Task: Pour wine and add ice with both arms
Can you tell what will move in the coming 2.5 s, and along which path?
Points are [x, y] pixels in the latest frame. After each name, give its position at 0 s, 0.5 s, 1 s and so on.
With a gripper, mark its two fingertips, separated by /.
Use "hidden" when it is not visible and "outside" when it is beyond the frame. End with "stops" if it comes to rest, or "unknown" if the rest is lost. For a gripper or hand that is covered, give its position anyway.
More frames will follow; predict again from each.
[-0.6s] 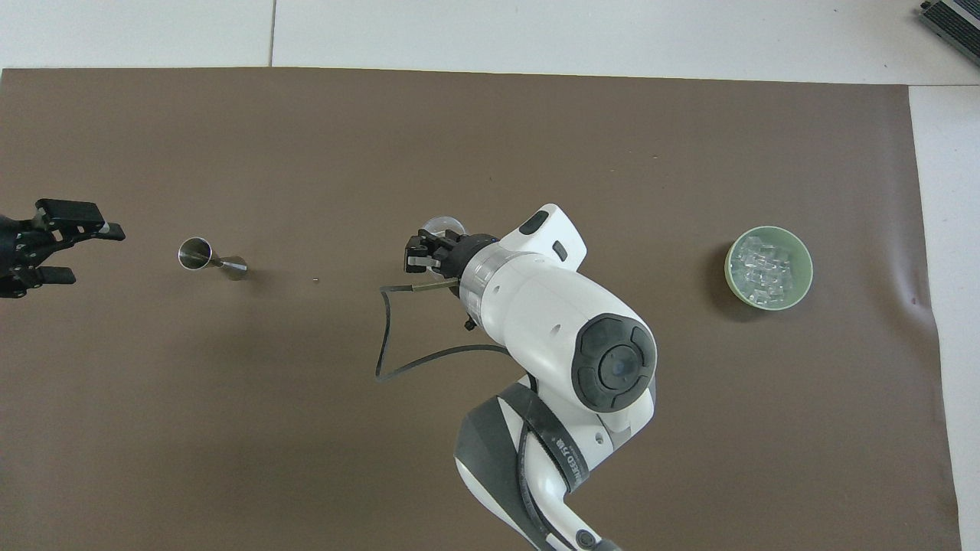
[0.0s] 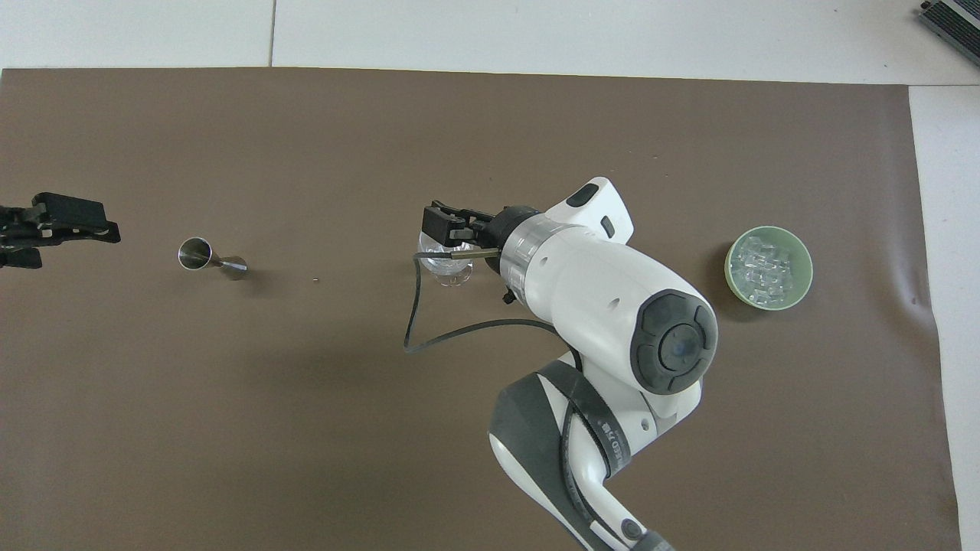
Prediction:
robot's left gripper: [111, 233]/[37, 257] [114, 259]/[23, 264] [134, 274]/[46, 277] [117, 278]/[28, 282] [120, 283]/[31, 287] [134, 281]/[50, 285]
robot's right gripper: [505, 213]/[439, 208] [577, 267]/[506, 261] [727, 286]/[663, 261] [862, 255]/[786, 235] [890, 228]/[808, 211] [881, 230]/[799, 215]

